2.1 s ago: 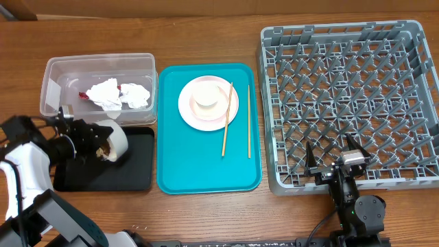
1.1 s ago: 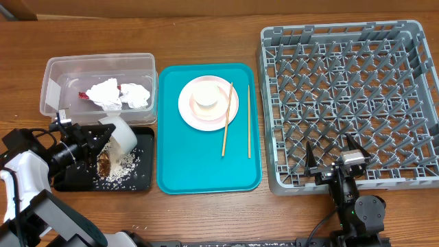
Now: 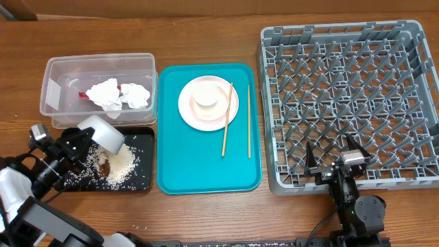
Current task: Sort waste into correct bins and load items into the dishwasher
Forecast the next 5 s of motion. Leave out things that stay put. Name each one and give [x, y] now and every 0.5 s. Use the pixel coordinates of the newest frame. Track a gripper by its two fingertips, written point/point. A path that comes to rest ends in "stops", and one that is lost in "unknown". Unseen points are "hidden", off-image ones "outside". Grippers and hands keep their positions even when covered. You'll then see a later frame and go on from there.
white bowl: [102, 134] [104, 136] [111, 136] [142, 131] [186, 145] [193, 151] stops
white cup: [206, 95] [206, 95] [206, 95] [206, 95] [206, 95] [206, 95] [206, 95] [206, 95] [206, 95] [204, 91] [200, 84]
robot's left gripper: [92, 130]/[92, 130] [92, 129]/[92, 129] [101, 133]/[101, 133] [142, 119]/[142, 119] [204, 140]/[204, 140] [212, 151]/[212, 151] [209, 144]/[219, 144] [195, 107]/[208, 105] [187, 98]/[198, 95] [196, 101]/[199, 100] [196, 92]/[196, 92]

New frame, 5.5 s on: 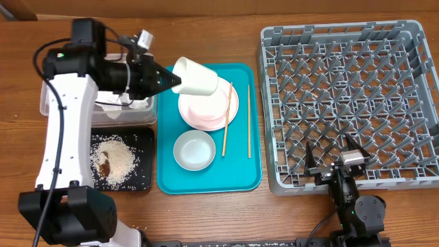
white cup: [195, 77] [202, 75] [220, 82] [229, 86] [236, 89] [241, 93] [241, 92] [241, 92] [240, 92] [239, 92] [248, 90]
robot's left gripper: [180, 80]/[180, 80] [187, 77]/[187, 77] [206, 82]/[206, 82] [221, 86]/[221, 86] [222, 84]/[222, 84] [229, 88]/[229, 88] [229, 88]/[229, 88] [229, 88]/[229, 88] [229, 88]/[229, 88] [228, 92]/[229, 92] [224, 92]/[228, 93]
robot's right gripper: [307, 144]/[345, 135] [295, 153]/[327, 138] [283, 143]/[307, 118] [268, 134]/[276, 112] [262, 125]/[259, 100] [262, 114]/[260, 94] [252, 113]/[252, 90] [247, 112]/[247, 90] [245, 109]/[245, 90] [244, 104]/[245, 87] [244, 101]/[245, 85]

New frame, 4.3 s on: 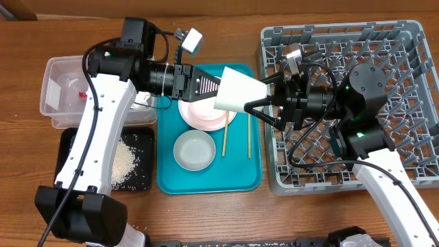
white cup: [240, 91] [237, 93] [265, 86] [293, 79] [309, 75] [307, 75] [304, 75] [302, 77] [301, 79] stops
robot's left gripper: [229, 89]/[229, 89] [225, 93]/[228, 94] [199, 82]/[204, 81] [190, 93]/[198, 91] [202, 102]/[212, 103] stops
robot's right gripper: [245, 107]/[245, 89] [244, 102]/[245, 86] [243, 98]/[249, 86] [282, 84]/[301, 84] [305, 80]/[327, 83] [298, 77]/[319, 79] [297, 79]/[317, 80] [295, 78]/[321, 81] [300, 73]/[319, 75] [293, 82]/[293, 82] [304, 74]/[305, 74]

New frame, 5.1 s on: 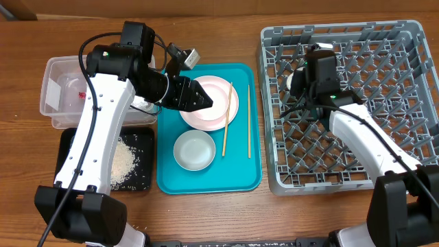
white cup: [300, 80] [300, 80] [302, 78] [305, 75] [307, 73] [308, 74] hidden [308, 74] stops
robot's left gripper: [200, 103]/[212, 104] [200, 103]/[212, 103] [200, 103]/[211, 104] [200, 103]/[211, 104] [200, 103]/[211, 104] [200, 103]/[211, 104] [191, 104]/[204, 104] [184, 105]/[201, 104] stops
robot's right gripper: [307, 74]/[308, 74] [299, 73]/[299, 73] [297, 80]/[298, 80] [299, 75]/[300, 75] [311, 70]/[315, 71] [307, 64]/[320, 64] [266, 91]/[280, 89] [267, 104]/[280, 103] [268, 104]/[278, 104] [262, 106]/[272, 106] [268, 107]/[271, 108]

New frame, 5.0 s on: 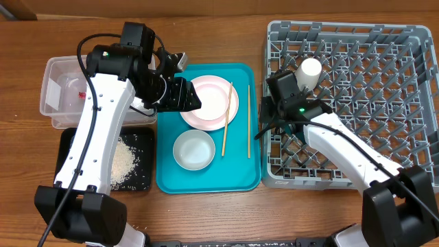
robot's left gripper: [184, 106]/[200, 105] [184, 107]/[200, 106] [184, 107]/[200, 106] [185, 107]/[199, 106] [171, 95]/[186, 91] [162, 95]/[191, 86] [161, 91]/[191, 82] stops
robot's right gripper: [268, 108]/[271, 108] [270, 112]/[272, 112] [270, 113]/[272, 113] [264, 109]/[279, 110] [248, 88]/[263, 87] [230, 105]/[248, 105] [221, 124]/[234, 124] [226, 122]/[234, 123] [222, 127]/[231, 128] [223, 126]/[232, 127] [225, 130]/[231, 130]

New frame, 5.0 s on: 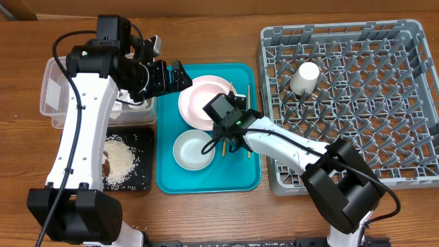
wooden chopstick: [227, 119] [228, 119] [229, 119] [239, 108] [266, 94] [288, 95] [286, 102] [283, 109] [282, 114] stops
robot's right gripper: [225, 130]/[231, 130] [226, 130]/[230, 130] [228, 131]/[229, 131] [239, 119]/[240, 120] [278, 109]/[279, 109] [290, 106]/[291, 106] [284, 109]/[289, 108] [277, 109]/[289, 107] [270, 112]/[281, 111] [269, 112]/[273, 112] [270, 109]/[271, 109]

